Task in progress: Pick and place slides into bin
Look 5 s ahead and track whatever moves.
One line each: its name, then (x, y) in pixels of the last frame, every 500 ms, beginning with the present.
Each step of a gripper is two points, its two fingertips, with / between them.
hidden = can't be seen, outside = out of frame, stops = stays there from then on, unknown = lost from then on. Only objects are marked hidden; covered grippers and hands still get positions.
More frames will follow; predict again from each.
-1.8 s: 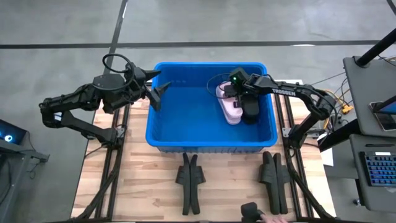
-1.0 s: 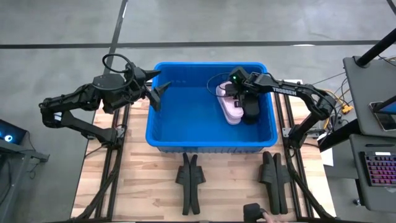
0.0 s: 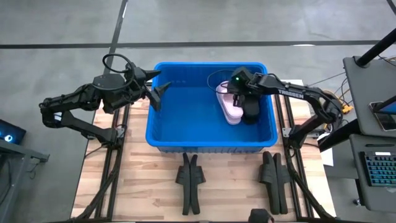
robot's left gripper: (161, 71)/(170, 81) (161, 71)/(170, 82) (163, 73)/(171, 84) (173, 90)/(176, 103) (166, 138)/(162, 151) (162, 160)/(160, 174) (167, 176)/(167, 190) (172, 178)/(175, 189) (173, 175)/(177, 186) (174, 172)/(179, 183) (176, 170)/(179, 176)
robot's right gripper: (232, 93)/(234, 84) (238, 92)/(241, 83) (238, 91)/(241, 85) (241, 104)/(241, 96) (232, 115)/(234, 107) (234, 111)/(236, 103) (236, 105)/(239, 96) (248, 99)/(251, 89) (258, 94)/(261, 84) stops

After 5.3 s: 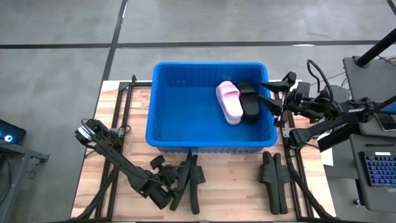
black slide sandal: (180, 178) (173, 184) (166, 185) (186, 139) (201, 115) (211, 105) (222, 95) (225, 93) (223, 97) (222, 100) (220, 110)
robot's left gripper: (176, 172)/(177, 173) (170, 175)/(170, 175) (168, 170)/(168, 171) (181, 122)/(181, 122) (194, 98)/(194, 98) (208, 86)/(208, 87) (219, 88)/(219, 89) (221, 88)/(221, 88) (222, 86)/(222, 87) (201, 98)/(201, 109) (200, 98)/(199, 109)
robot's right gripper: (258, 94)/(261, 84) (258, 94)/(261, 84) (258, 94)/(261, 84) (257, 95)/(260, 84) (257, 85)/(260, 80) (251, 82)/(253, 82) (248, 82)/(250, 82) (242, 83)/(245, 85) (244, 83)/(244, 83) (244, 81)/(245, 81) (237, 93)/(237, 93)

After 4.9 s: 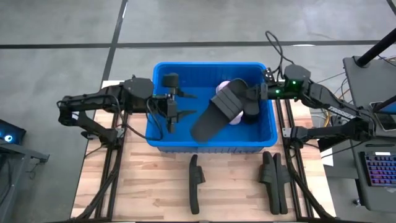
black slide sandal: (220, 110) (220, 112) (220, 111) (211, 103) (200, 87) (207, 72) (214, 67) (213, 61) (217, 66) (220, 69) (220, 69)
robot's left gripper: (197, 97)/(196, 109) (209, 100)/(209, 111) (212, 94)/(214, 101) (208, 91)/(208, 92) (189, 71)/(189, 71) (195, 56)/(195, 56) (205, 55)/(205, 55) (202, 50)/(202, 50) (208, 54)/(208, 54) (211, 57)/(211, 57) (211, 57)/(211, 57)
robot's right gripper: (237, 92)/(238, 93) (236, 94)/(236, 94) (236, 95)/(236, 95) (237, 92)/(238, 91) (241, 78)/(242, 74) (229, 82)/(233, 75) (223, 79)/(228, 71) (226, 73)/(232, 65) (240, 72)/(246, 63) (233, 80)/(238, 72) (229, 79)/(231, 76)

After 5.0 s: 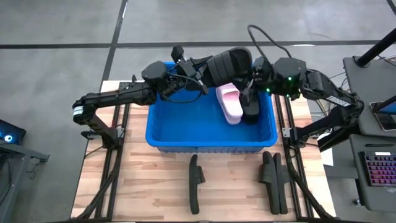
black slide sandal: (220, 69) (220, 73) (220, 76) (213, 85) (214, 86) (216, 87) (214, 85) (210, 82) (207, 88) (206, 93) (206, 100)
robot's left gripper: (211, 57)/(211, 57) (209, 62)/(211, 68) (195, 67)/(196, 79) (205, 73)/(205, 83) (214, 72)/(213, 80) (216, 75)/(216, 76) (210, 69)/(210, 69) (205, 71)/(205, 71) (203, 76)/(203, 76) (202, 80)/(202, 80) (202, 87)/(202, 87)
robot's right gripper: (229, 79)/(231, 76) (230, 77)/(230, 77) (232, 75)/(232, 75) (226, 79)/(226, 79) (227, 81)/(227, 81) (227, 81)/(227, 81) (234, 70)/(234, 70) (251, 47)/(251, 47) stops

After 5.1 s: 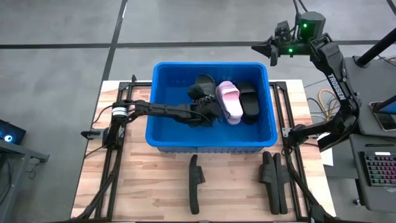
robot's left gripper: (201, 89)/(201, 89) (198, 92)/(198, 92) (200, 89)/(200, 89) (202, 92)/(204, 95) (205, 91)/(211, 100) (207, 95)/(212, 106) (211, 90)/(218, 98) (209, 89)/(213, 91) (205, 92)/(205, 92) (212, 95)/(212, 95) (192, 76)/(192, 76)
robot's right gripper: (251, 47)/(252, 47) (251, 47)/(251, 47) (251, 47)/(251, 47) (251, 47)/(251, 47) (251, 47)/(251, 47) (251, 47)/(251, 47) (251, 47)/(252, 47) (252, 47)/(252, 47) (252, 47)/(252, 47) (252, 48)/(252, 48) (257, 58)/(257, 58)

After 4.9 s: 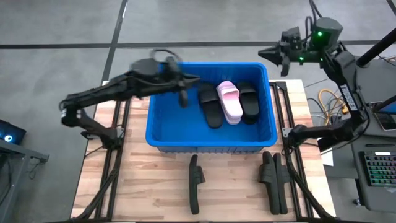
black slide sandal: (196, 183) (196, 183) (196, 183) (196, 183) (196, 183) (196, 183) (196, 183) (197, 184) (198, 185) (201, 158) (202, 120)
robot's left gripper: (200, 77)/(200, 77) (160, 83)/(160, 84) (147, 87)/(147, 87) (150, 88)/(150, 89) (156, 92)/(156, 93) (154, 92)/(154, 92) (153, 91)/(153, 92) (150, 91)/(150, 91) (148, 90)/(148, 90) (141, 88)/(141, 88) (137, 87)/(137, 88)
robot's right gripper: (257, 54)/(258, 53) (250, 86)/(250, 86) (223, 135)/(223, 133) (206, 174)/(209, 162) (204, 193)/(207, 182) (203, 188)/(207, 179) (197, 181)/(201, 173) (198, 180)/(200, 177) (197, 181)/(197, 181) (207, 149)/(207, 149) (210, 102)/(210, 102)

